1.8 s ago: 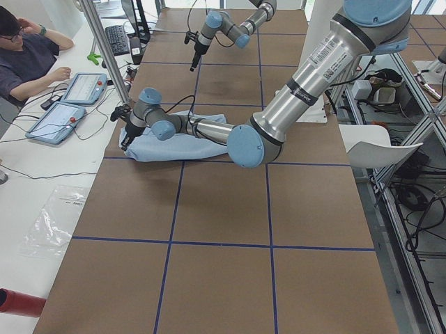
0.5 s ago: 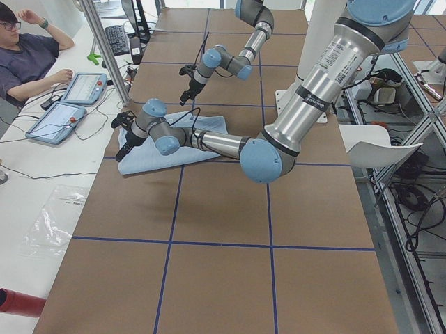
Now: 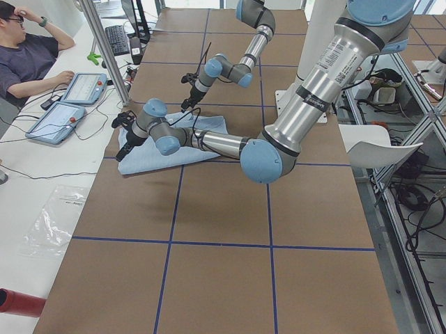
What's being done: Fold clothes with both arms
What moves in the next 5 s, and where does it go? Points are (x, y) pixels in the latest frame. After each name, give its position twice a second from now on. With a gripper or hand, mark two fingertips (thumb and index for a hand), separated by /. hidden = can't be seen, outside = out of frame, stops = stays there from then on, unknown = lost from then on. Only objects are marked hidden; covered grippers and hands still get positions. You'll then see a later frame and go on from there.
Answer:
light blue shirt: (172, 143) (172, 143) (172, 143) (175, 139) (185, 126) (195, 113) (200, 107) stops
robot's right gripper: (183, 112)/(191, 108) (184, 114)/(192, 110) (186, 114)/(191, 112) (188, 113)/(188, 113) (193, 103)/(193, 103) (207, 86)/(207, 86) (215, 79)/(216, 78) (210, 75)/(214, 70) (201, 89)/(205, 79) (197, 99)/(200, 87) (202, 101)/(203, 88)

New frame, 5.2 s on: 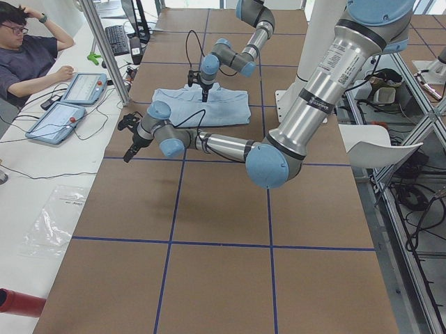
robot's left gripper: (127, 161)/(138, 149) (127, 160)/(138, 149) (127, 160)/(138, 149) (128, 161)/(139, 149) (128, 161)/(139, 149) (128, 161)/(139, 149) (129, 163)/(140, 151) (129, 163)/(140, 151) (143, 156)/(154, 142) (189, 138)/(195, 123) (216, 130)/(219, 115)
robot's right gripper: (204, 101)/(205, 88) (205, 101)/(205, 88) (204, 104)/(205, 90) (203, 103)/(204, 90) (204, 101)/(204, 88) (203, 96)/(203, 82) (204, 85)/(203, 71) (209, 68)/(207, 55) (210, 67)/(209, 56) (215, 64)/(216, 58) (218, 67)/(219, 61)

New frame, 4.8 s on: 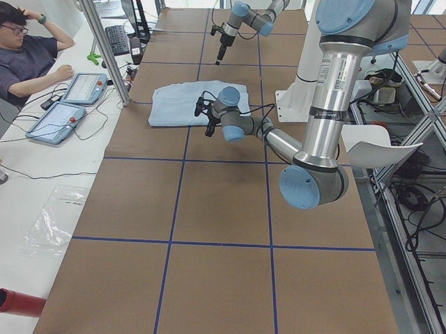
robot's left gripper: (206, 134)/(211, 118) (230, 124)/(232, 110) (243, 121)/(244, 109) (243, 122)/(244, 114) (244, 123)/(244, 116) (245, 119)/(245, 119) stops
robot's right gripper: (217, 66)/(218, 60) (219, 68)/(220, 62) (219, 69)/(220, 62) (220, 69)/(221, 63) (221, 70)/(222, 64) (222, 72)/(224, 66) (230, 80)/(235, 76) (239, 90)/(246, 86) (240, 95)/(247, 91) stops

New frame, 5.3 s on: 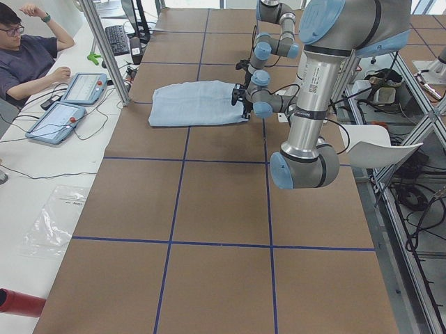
light blue shirt: (200, 104) (200, 104) (206, 103) (213, 102) (217, 102) (212, 104) (209, 106) (207, 108) stops
hand on the left: (26, 14)/(20, 10) (21, 27)/(16, 30) (20, 24)/(15, 24) (20, 19)/(14, 16) (21, 16)/(15, 10) (30, 18)/(25, 15) (49, 43)/(49, 44) (65, 64)/(70, 68) stops
robot's left gripper: (243, 117)/(243, 117) (243, 117)/(243, 117) (243, 113)/(243, 113) (250, 96)/(250, 96) (252, 81)/(252, 81) (228, 86)/(228, 86) (208, 100)/(209, 100) (195, 112)/(195, 112) (189, 120)/(189, 120) (187, 121)/(188, 116) (186, 123)/(190, 111)
robot's right gripper: (241, 98)/(248, 93) (244, 97)/(244, 96) (242, 94)/(242, 94) (244, 76)/(244, 76) (248, 63)/(248, 63) (231, 67)/(231, 67) (209, 78)/(209, 78) (193, 86)/(193, 85) (190, 90)/(190, 90) (185, 92)/(188, 90) (185, 88)/(190, 82)

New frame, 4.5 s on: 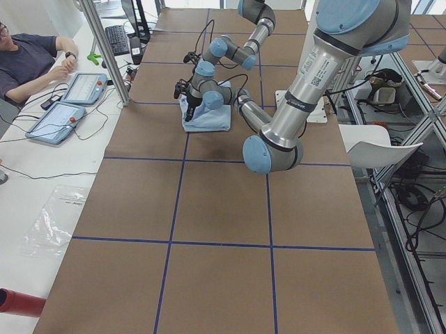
robot's left gripper: (187, 121)/(188, 116) (186, 123)/(190, 111) (188, 128)/(192, 117) (179, 129)/(183, 118) (161, 130)/(168, 119) (158, 134)/(167, 123) stops
robot's right gripper: (185, 92)/(188, 90) (185, 88)/(191, 81) (187, 85)/(193, 78) (188, 85)/(193, 78) (186, 89)/(191, 83) (185, 98)/(188, 93) (188, 102)/(190, 97) (187, 102)/(189, 98) (184, 104)/(188, 99) (184, 103)/(187, 100) (186, 98)/(186, 98)

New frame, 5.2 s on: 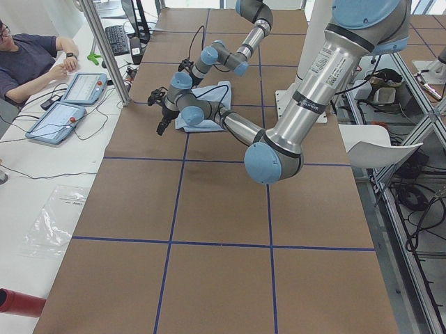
robot's left gripper: (160, 134)/(169, 123) (160, 134)/(169, 122) (162, 133)/(171, 121) (165, 134)/(176, 123) (150, 152)/(167, 141) (161, 208)/(177, 191) (169, 241)/(181, 218) (187, 252)/(196, 227) (193, 253)/(201, 228) (191, 249)/(198, 224) (191, 241)/(199, 217)
robot's right gripper: (185, 95)/(185, 95) (183, 93)/(185, 92) (179, 90)/(184, 82) (181, 60)/(183, 52) (192, 24)/(191, 16) (211, 12)/(209, 5) (223, 7)/(223, 1) (227, 5)/outside stops

